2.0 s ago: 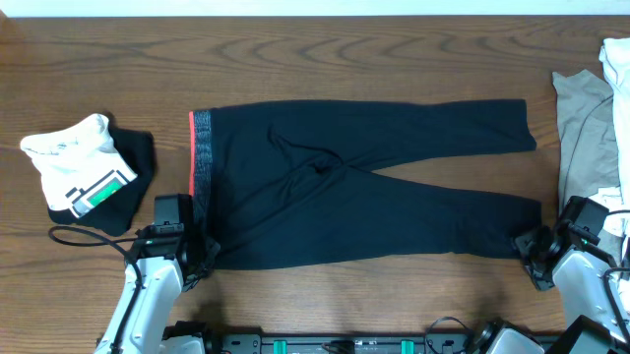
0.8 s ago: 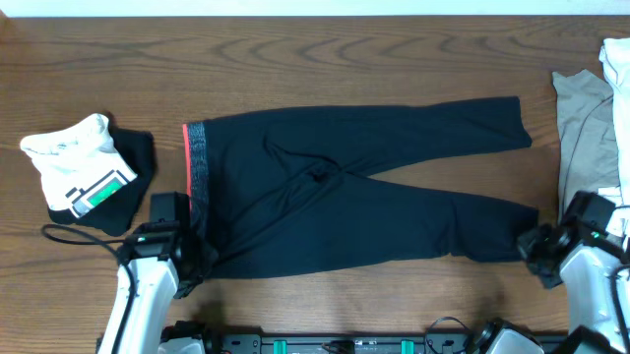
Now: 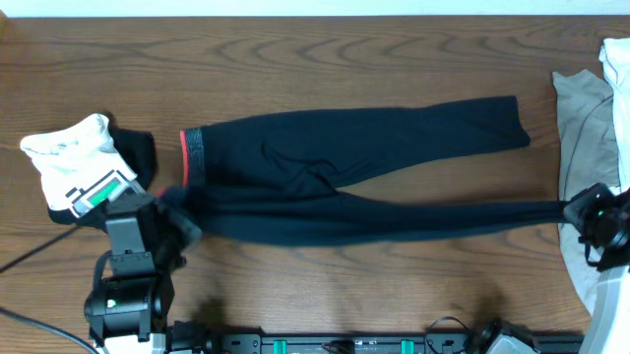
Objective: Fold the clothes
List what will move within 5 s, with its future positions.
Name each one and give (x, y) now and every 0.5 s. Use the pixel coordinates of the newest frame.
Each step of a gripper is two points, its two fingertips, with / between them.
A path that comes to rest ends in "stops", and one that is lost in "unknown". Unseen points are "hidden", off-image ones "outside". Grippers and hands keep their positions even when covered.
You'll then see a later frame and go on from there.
dark leggings with red waistband: (331, 173) (343, 153) (335, 146) (335, 146) (335, 145) (338, 140) (335, 140) (335, 140) (335, 140) (335, 141) (335, 148)
robot's left gripper: (175, 207)/(176, 206) (171, 158)/(172, 158) (173, 134)/(174, 134) (177, 131)/(178, 131) (183, 118)/(183, 117) (181, 126)/(195, 114) (182, 127)/(198, 113) (186, 144)/(202, 132) (173, 146)/(191, 134) (185, 151)/(196, 144) (200, 178)/(200, 178)
robot's right gripper: (589, 209)/(589, 209) (573, 165)/(573, 165) (554, 135)/(554, 135) (547, 128)/(547, 128) (521, 118)/(521, 118) (499, 85)/(523, 102) (487, 103)/(516, 120) (486, 107)/(515, 123) (485, 109)/(515, 125) stops

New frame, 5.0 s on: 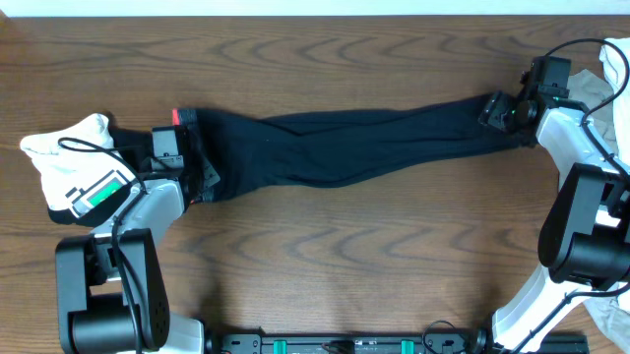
dark leggings with red waistband: (335, 148) (340, 159) (341, 173) (342, 186) (343, 200) (345, 201) stops
robot's left gripper: (200, 178)/(200, 178) (201, 197)/(202, 196) (201, 198)/(202, 198) (201, 203)/(202, 202) (200, 215)/(200, 214) stops
robot's right gripper: (485, 113)/(515, 129) (490, 116)/(521, 130) (486, 128)/(517, 140) (520, 157)/(520, 157) (544, 203)/(544, 203) (539, 203)/(550, 210) (564, 148)/(582, 160) (437, 140)/(441, 138) (371, 191)/(380, 181) (375, 193)/(384, 182) (378, 199)/(386, 189)

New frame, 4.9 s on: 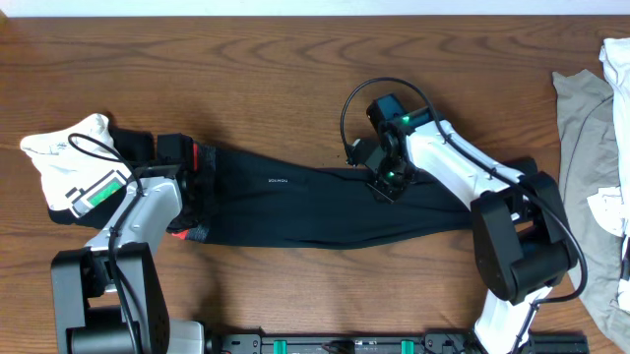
robot's left gripper: (198, 218)/(199, 217) (198, 218)/(199, 217) (197, 218)/(199, 217) (197, 218)/(199, 217) (197, 218)/(199, 217) (197, 218)/(199, 217) (198, 218)/(198, 217) (164, 218)/(205, 201) stops
robot's right gripper: (378, 199)/(386, 189) (377, 197)/(386, 187) (380, 195)/(389, 183) (386, 194)/(386, 194) (388, 181)/(390, 179) (406, 159)/(414, 154) (374, 165)/(376, 163) (421, 166)/(428, 167) (514, 180)/(536, 194) (528, 208)/(549, 226) (525, 205)/(538, 216)

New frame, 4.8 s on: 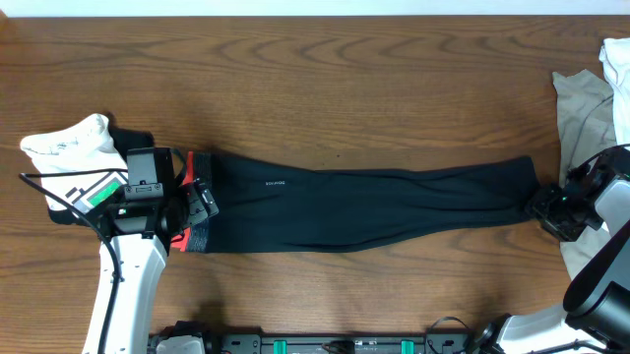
dark leggings with red waistband: (348, 205) (359, 203) (371, 201) (362, 203) (349, 204) (344, 204) (340, 205) stops
robot's right gripper: (524, 208)/(542, 224) (531, 208)/(531, 208) (559, 181)/(559, 181) (545, 150)/(545, 150) (428, 150)/(428, 150) (371, 176)/(371, 176) (348, 195)/(354, 192) (348, 198)/(367, 189) (344, 198)/(363, 187) (335, 218)/(351, 206) (335, 217)/(348, 207)

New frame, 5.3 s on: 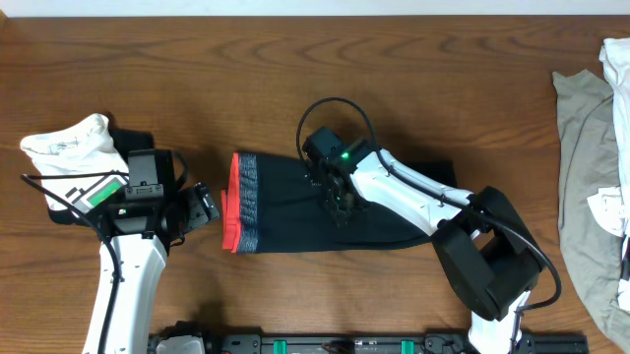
robot's left gripper: (163, 222)/(206, 203) (163, 222)/(206, 203) (163, 222)/(206, 203) (163, 222)/(206, 203) (163, 222)/(206, 203) (163, 222)/(206, 203) (167, 219)/(212, 200) (197, 226)/(237, 210) (219, 216)/(255, 202) (225, 213)/(259, 199) (243, 215)/(257, 208)
robot's right gripper: (338, 214)/(349, 206) (340, 212)/(348, 206) (344, 209)/(344, 209) (348, 202)/(348, 202) (330, 223)/(330, 222) (319, 231)/(340, 211) (346, 202)/(382, 185) (371, 193)/(417, 181) stops

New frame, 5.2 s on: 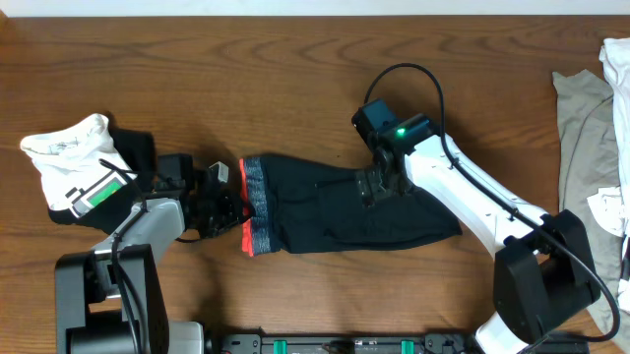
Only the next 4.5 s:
dark leggings with red waistband: (345, 206) (342, 205) (319, 199) (279, 186) (304, 184) (317, 183) (330, 181) (349, 171) (363, 172) (371, 174)
robot's left gripper: (247, 215)/(254, 212) (250, 212)/(251, 212) (213, 199)/(213, 198) (195, 167)/(196, 166) (269, 169)/(270, 169) (297, 170)/(298, 170) (303, 150)/(304, 150) (324, 138)/(325, 138) (345, 148)/(346, 148) (370, 154)/(371, 154)
robot's right gripper: (372, 194)/(418, 182) (372, 194)/(418, 182) (407, 167)/(460, 164) (472, 168)/(529, 178) (471, 168)/(529, 178) (469, 169)/(526, 179) (465, 172)/(521, 181) (458, 170)/(512, 179) (450, 182)/(501, 191) (448, 190)/(498, 198)

